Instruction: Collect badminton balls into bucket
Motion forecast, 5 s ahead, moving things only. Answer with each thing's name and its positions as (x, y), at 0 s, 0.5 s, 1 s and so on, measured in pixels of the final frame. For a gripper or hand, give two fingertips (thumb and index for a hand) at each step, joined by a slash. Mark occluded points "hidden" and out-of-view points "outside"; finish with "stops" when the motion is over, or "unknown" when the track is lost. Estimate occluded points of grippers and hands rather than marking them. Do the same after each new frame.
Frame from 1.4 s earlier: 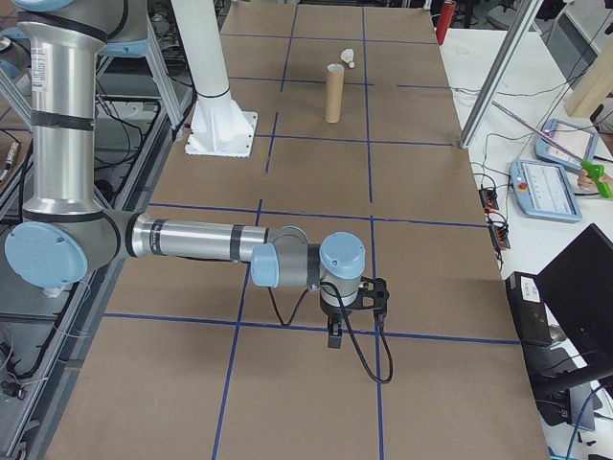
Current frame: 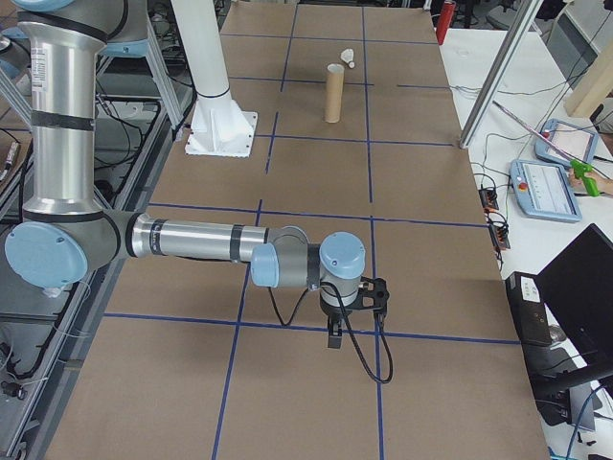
white shuttlecock: (349, 57) (349, 57) (349, 57) (349, 57) (349, 57) (348, 57) (346, 57) (345, 45) (344, 33) (349, 24) (354, 23)
right gripper: outside outside outside (348, 40)/(356, 41) (348, 48)/(355, 50) (346, 55)/(353, 57) (345, 56)/(348, 57) (344, 43)/(347, 45) (344, 31)/(346, 33) (349, 23)/(350, 24) (354, 22)/(356, 24)

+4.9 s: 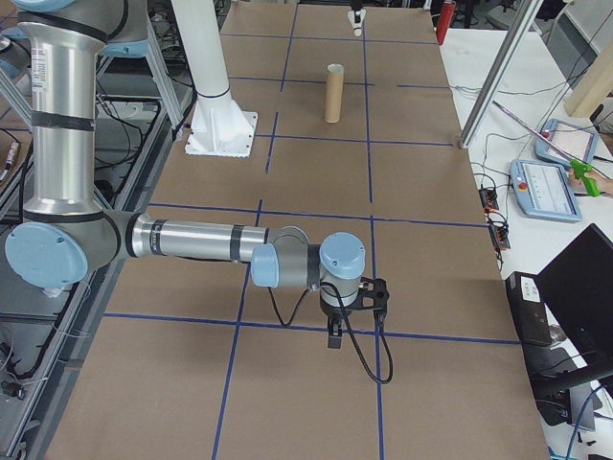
white shuttlecock: (356, 21) (349, 29) (342, 37) (336, 45) (337, 49) (338, 53) (339, 59) (337, 67) stops
right gripper: (356, 20)/(358, 22) (349, 28)/(351, 30) (342, 36)/(343, 39) (335, 44)/(337, 47) (336, 49)/(338, 51) (336, 53)/(338, 56) (335, 57)/(337, 60) (332, 58)/(334, 62) outside outside outside
human hand: (578, 169)/(569, 178) (578, 169)/(569, 178) (578, 169)/(569, 178) (578, 169)/(569, 178) (578, 169)/(569, 178) (578, 169)/(569, 178) (578, 169)/(569, 178) (578, 169)/(569, 178) (580, 168)/(569, 178) (585, 167)/(569, 178) (590, 166)/(569, 178)

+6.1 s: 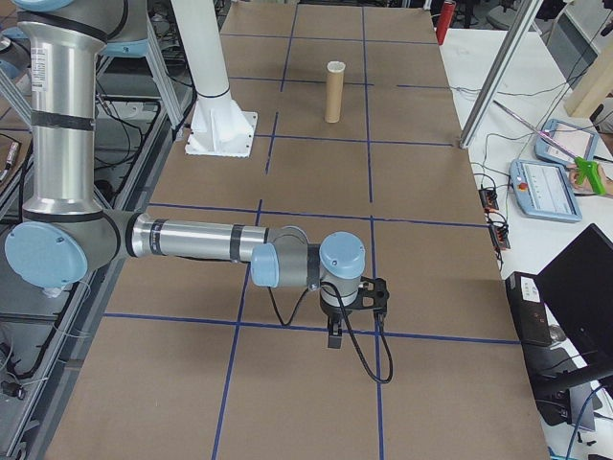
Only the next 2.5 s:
human hand: (594, 165)/(570, 177) (588, 165)/(568, 176) (585, 165)/(568, 175) (582, 166)/(568, 175) stops

